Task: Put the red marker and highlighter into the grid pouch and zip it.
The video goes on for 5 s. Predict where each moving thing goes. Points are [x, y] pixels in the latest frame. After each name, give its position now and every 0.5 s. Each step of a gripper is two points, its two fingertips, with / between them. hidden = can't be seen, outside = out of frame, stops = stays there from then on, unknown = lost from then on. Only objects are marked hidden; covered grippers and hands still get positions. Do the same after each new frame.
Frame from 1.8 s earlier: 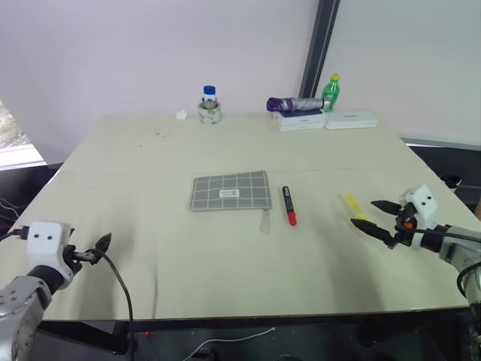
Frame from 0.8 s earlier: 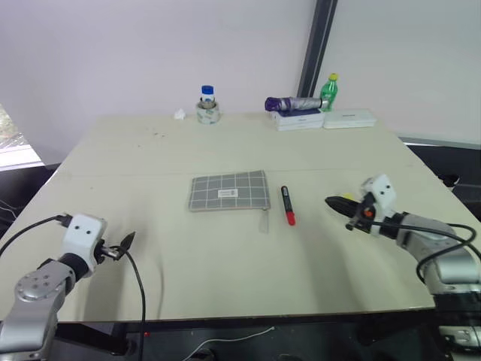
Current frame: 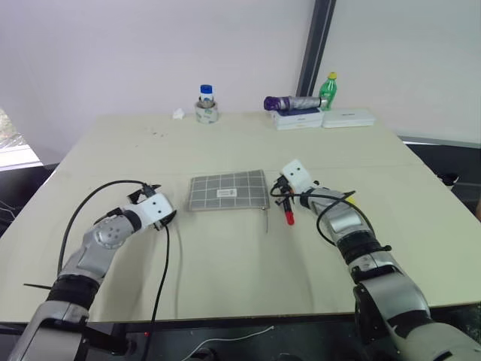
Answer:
gray grid pouch: [229, 191] [227, 191] [214, 194] [209, 198] [206, 203] [206, 208] [206, 209] [207, 211] [208, 209] [207, 207] [210, 205]
red and black marker: [288, 205] [286, 205] [283, 205] [280, 205] [278, 205] [276, 205] [273, 205] stops
left gripper: [161, 185]/[177, 211] [173, 180]/[186, 207] [175, 181]/[187, 209] [177, 191]/[187, 211] [180, 202]/[188, 213] [180, 209]/[195, 220] [170, 211]/[182, 231] [161, 213]/[170, 242] [170, 211]/[175, 238] [177, 218]/[178, 229] [179, 222]/[179, 226]
right gripper: [274, 189]/[276, 186] [263, 188]/[265, 185] [252, 197]/[254, 193] [250, 196]/[253, 192] [252, 193]/[254, 190] [253, 190]/[255, 187] [250, 190]/[252, 187] [248, 190]/[250, 187] [243, 191]/[245, 188] [240, 193]/[243, 189] [246, 178]/[248, 175]

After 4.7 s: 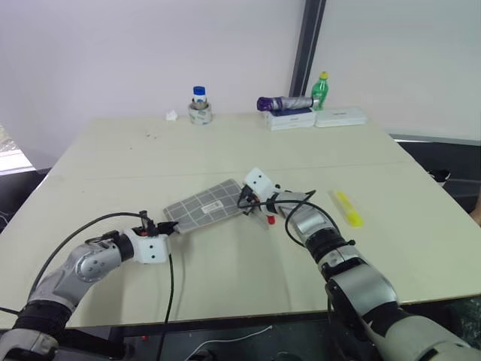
gray grid pouch: [206, 207] [212, 205] [224, 194] [228, 193] [231, 193] [244, 193] [227, 172] [220, 168] [225, 173] [233, 176] [239, 181]
red and black marker: [269, 205] [269, 205] [269, 205] [269, 205] [269, 205] [269, 205] hidden [274, 205] [277, 199] [281, 187] [280, 186]
left gripper: [178, 222]/[177, 226] [180, 222]/[180, 226] [188, 216]/[190, 219] [193, 216]/[196, 219] [196, 216]/[198, 219] [205, 216]/[207, 219] [194, 200]/[197, 202] [189, 195]/[192, 197] [194, 199]/[197, 201] [201, 201]/[204, 204] [205, 204]/[208, 206]
right gripper: [240, 193]/[242, 190] [250, 168]/[253, 165] [259, 188]/[271, 176] [257, 188]/[268, 179] [247, 189]/[250, 186] [210, 214]/[213, 211] [226, 208]/[238, 191] [256, 209]/[270, 192] [276, 211]/[283, 198] [291, 198]/[294, 193] [291, 196]/[294, 190]

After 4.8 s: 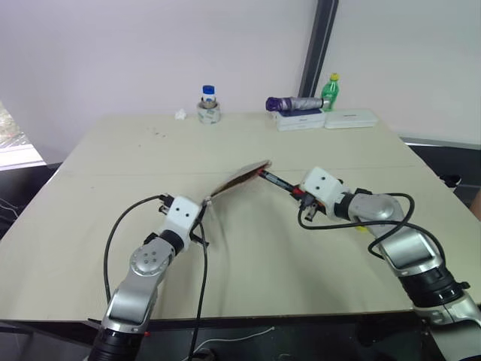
gray grid pouch: [238, 178] [241, 186] [250, 199] [252, 201] [256, 196] [261, 189] [264, 188] [268, 191] [273, 205] [276, 200] [274, 181]
red and black marker: [280, 183] [280, 189] [269, 202] [257, 205] [258, 200] [262, 192] [265, 189] [270, 192] [279, 205] [279, 199] [277, 179]
yellow highlighter: [356, 211] [356, 211] hidden hidden hidden [354, 210] [321, 193] [300, 201] [287, 216] [276, 205] [271, 182]
left gripper: [204, 202]/[207, 205] [206, 205]/[209, 208] [215, 216]/[217, 219] [219, 221]/[222, 224] [223, 217]/[225, 220] [226, 209]/[228, 212] [228, 205]/[230, 209] [230, 206]/[232, 209] [239, 219]/[241, 224] [238, 214]/[240, 218] [238, 202]/[240, 205]
right gripper: [290, 194]/[294, 188] [291, 198]/[294, 192] [276, 204]/[277, 199] [274, 205]/[272, 177] [301, 210]/[301, 184] [336, 216]/[339, 198] [321, 205]/[329, 194] [304, 212]/[312, 201] [290, 225]/[297, 212] [295, 212]/[306, 189] [275, 204]/[291, 180]

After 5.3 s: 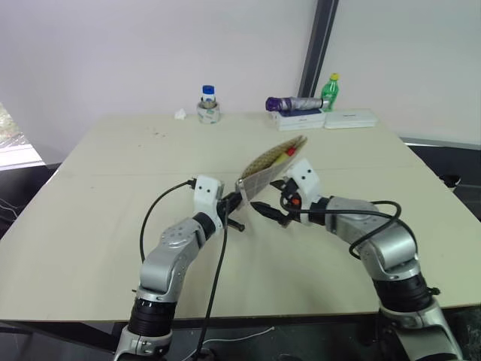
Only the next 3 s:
gray grid pouch: [271, 167] [274, 165] [268, 170] [263, 181] [259, 200] [253, 213] [253, 218]
red and black marker: [276, 164] [280, 160] hidden hidden [262, 190] hidden hidden
yellow highlighter: [271, 167] [274, 164] hidden hidden [259, 197] hidden hidden
left gripper: [240, 193]/[242, 196] [245, 193]/[247, 197] [244, 195]/[246, 199] [241, 204]/[242, 208] [238, 223]/[240, 227] [234, 239]/[237, 243] [230, 250]/[232, 253]
right gripper: [250, 203]/[269, 183] [248, 198]/[251, 194] [270, 182]/[272, 179] [281, 179]/[284, 176] [277, 192]/[279, 189] [293, 191]/[295, 189] [318, 189]/[319, 187]

